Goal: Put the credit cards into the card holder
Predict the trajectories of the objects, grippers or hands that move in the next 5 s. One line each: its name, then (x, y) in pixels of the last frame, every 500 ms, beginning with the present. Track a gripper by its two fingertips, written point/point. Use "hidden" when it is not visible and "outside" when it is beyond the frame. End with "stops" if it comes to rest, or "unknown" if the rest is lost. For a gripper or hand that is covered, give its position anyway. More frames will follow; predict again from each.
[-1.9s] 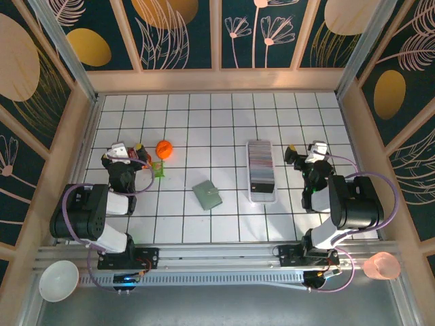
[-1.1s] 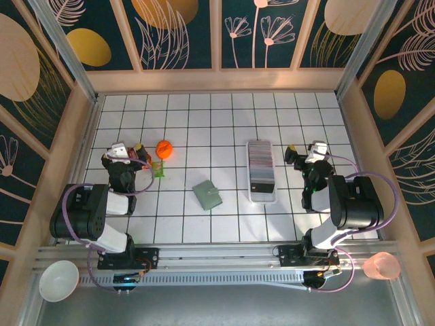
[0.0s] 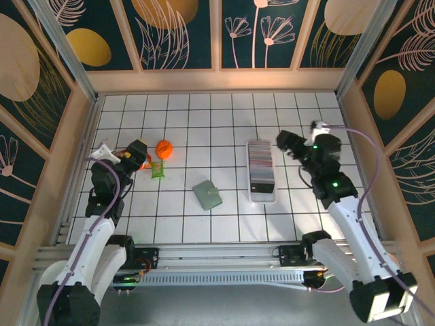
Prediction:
green card holder: (207, 195) (207, 195) (207, 195) (208, 195) (208, 195) (209, 195) (210, 195) (211, 194) (210, 190) (207, 182) (203, 174)
robot's left gripper: (132, 151)/(142, 141) (168, 177)/(181, 167) (179, 195)/(190, 188) (183, 198)/(192, 192) (187, 199)/(193, 195) (195, 203)/(201, 200) (199, 202)/(204, 199) (205, 200)/(210, 197) (206, 195)/(206, 195) (194, 179)/(194, 179) (193, 175)/(193, 175)
robot's right gripper: (282, 133)/(298, 139) (226, 179)/(229, 179) (215, 185)/(215, 185) (212, 188)/(213, 188) (216, 192)/(216, 192) (217, 192)/(217, 192) (218, 193)/(218, 193) (218, 193)/(219, 193) (219, 193)/(219, 193) (219, 165)/(230, 163) (205, 170)/(213, 167)

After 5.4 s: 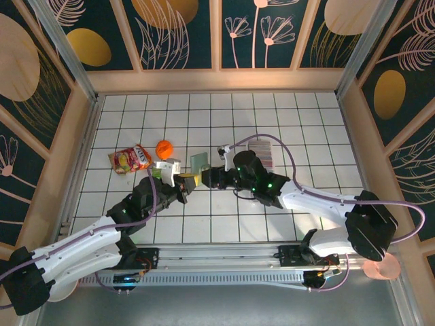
green card holder: (200, 168) (200, 168) (199, 169) (199, 172) (200, 187) (199, 195) (198, 194) (200, 192) (202, 194) (204, 196) (205, 198)
robot's left gripper: (196, 176)/(196, 176) (195, 176)/(195, 176) (195, 177)/(195, 177) (193, 177)/(193, 177) (195, 193)/(195, 193) (186, 199)/(197, 197) (180, 193)/(195, 190) (185, 190)/(195, 188) (184, 195)/(185, 195) (187, 200)/(187, 200) (187, 201)/(187, 201)
robot's right gripper: (201, 175)/(209, 173) (198, 174)/(208, 172) (205, 168)/(206, 168) (212, 169)/(212, 169) (213, 189)/(213, 189) (217, 196)/(217, 196) (214, 193)/(214, 193) (215, 190)/(215, 190) (230, 190)/(230, 191) (217, 185)/(226, 184) (210, 199)/(218, 198)

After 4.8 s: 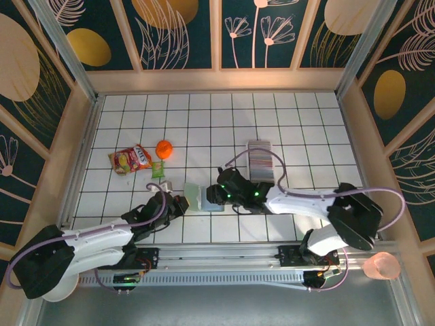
robot's left gripper: (186, 201)/(186, 201) (187, 201)/(187, 201) (187, 201)/(187, 201) (187, 204)/(187, 204) (187, 204)/(187, 204) (186, 205)/(186, 205) (186, 205)/(186, 205) (186, 205)/(186, 205) (181, 202)/(186, 199) (176, 205)/(179, 203) (180, 205)/(181, 205)
robot's right gripper: (209, 193)/(218, 192) (208, 198)/(216, 198) (208, 199)/(217, 199) (200, 198)/(209, 198) (193, 198)/(201, 198) (182, 195)/(190, 196) (188, 185)/(197, 186) (206, 201)/(216, 202) (207, 203)/(217, 204) (206, 202)/(216, 203) (197, 200)/(207, 201)

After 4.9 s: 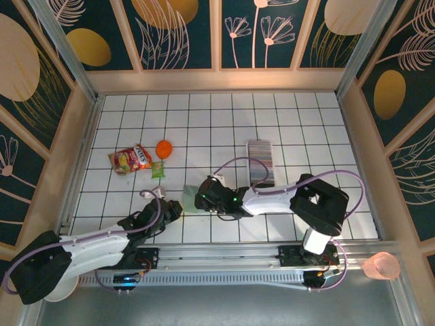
robot's left gripper: (180, 205)/(180, 205) (177, 203)/(178, 203) (176, 203)/(176, 203) (176, 205)/(177, 204) (176, 204)/(177, 203) (172, 204)/(178, 201) (175, 199)/(180, 198) (181, 200)/(185, 200) (184, 201)/(188, 200) stops
robot's right gripper: (199, 201)/(209, 201) (193, 200)/(203, 201) (189, 198)/(198, 200) (183, 197)/(192, 199) (167, 181)/(176, 182) (187, 181)/(197, 182) (205, 203)/(216, 205) (210, 204)/(221, 207) (212, 203)/(224, 205) stops

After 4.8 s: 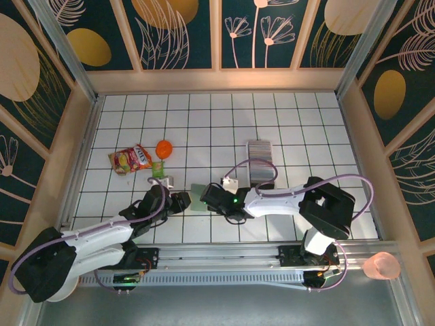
robot's left gripper: (183, 198)/(189, 197) (190, 203)/(191, 202) (192, 202)/(192, 202) (191, 203)/(191, 203) (191, 203)/(191, 203) (189, 201)/(189, 201) (179, 189)/(189, 186) (188, 187)/(192, 186) (193, 190)/(193, 190) (191, 191)/(191, 191) (194, 194)/(194, 194)
robot's right gripper: (215, 202)/(227, 204) (210, 201)/(223, 203) (200, 199)/(212, 201) (191, 198)/(202, 201) (184, 191)/(194, 193) (205, 177)/(213, 179) (217, 164)/(228, 160) (258, 174)/(266, 149) (263, 185)/(263, 161) (260, 187)/(258, 163) (260, 189)/(256, 166)

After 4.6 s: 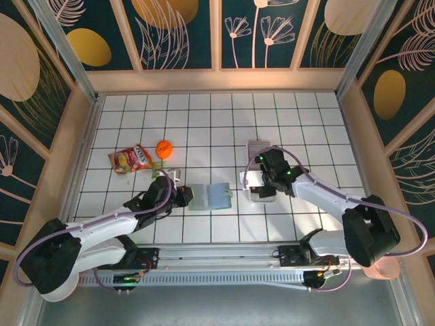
black credit card: (262, 187) hidden hidden hidden hidden hidden hidden (233, 176) (213, 187) (213, 193) (213, 193)
robot's right gripper: (260, 188)/(257, 164) (260, 189)/(256, 166) (261, 186)/(257, 169) (262, 183)/(259, 172) (262, 182)/(260, 174) (261, 180)/(260, 174) (256, 182)/(256, 182) (226, 167)/(226, 167) (211, 186)/(211, 186) (214, 189)/(214, 189) (214, 189)/(214, 189)

